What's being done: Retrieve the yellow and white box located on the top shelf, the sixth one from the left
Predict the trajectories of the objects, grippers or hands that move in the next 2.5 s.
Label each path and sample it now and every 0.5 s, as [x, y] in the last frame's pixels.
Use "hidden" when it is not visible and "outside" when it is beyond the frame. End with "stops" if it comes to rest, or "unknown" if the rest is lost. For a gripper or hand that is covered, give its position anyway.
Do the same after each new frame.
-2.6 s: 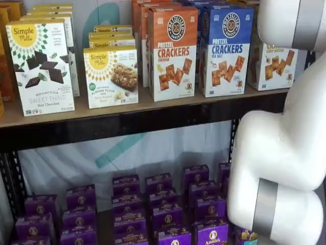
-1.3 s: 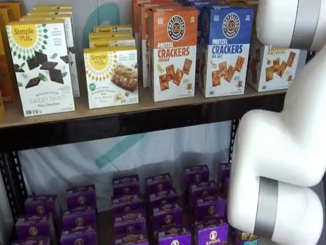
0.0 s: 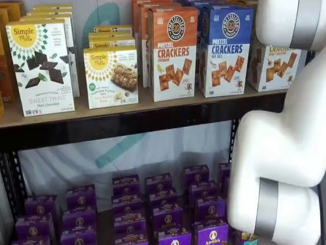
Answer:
yellow and white pretzel crackers box: [277, 50] [277, 50] [278, 50] [281, 51] [289, 55] [295, 67]

